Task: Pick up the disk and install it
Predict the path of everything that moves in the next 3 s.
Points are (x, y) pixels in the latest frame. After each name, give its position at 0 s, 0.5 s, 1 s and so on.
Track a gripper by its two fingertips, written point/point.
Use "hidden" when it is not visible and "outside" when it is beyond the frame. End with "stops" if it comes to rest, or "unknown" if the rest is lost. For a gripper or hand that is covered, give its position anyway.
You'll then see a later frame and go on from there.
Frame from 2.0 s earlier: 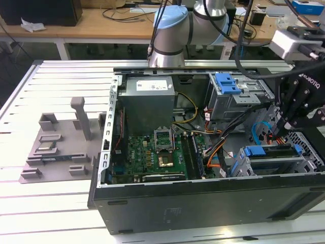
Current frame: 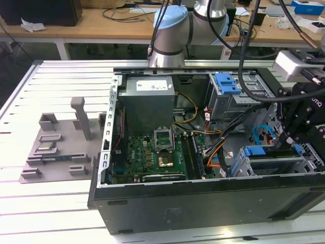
gripper: (290, 140)/(290, 140) (289, 140)/(289, 140) (287, 138)/(287, 138) (286, 138)/(286, 138) (286, 138)/(286, 138) (287, 133)/(289, 135) (295, 119)/(295, 119)

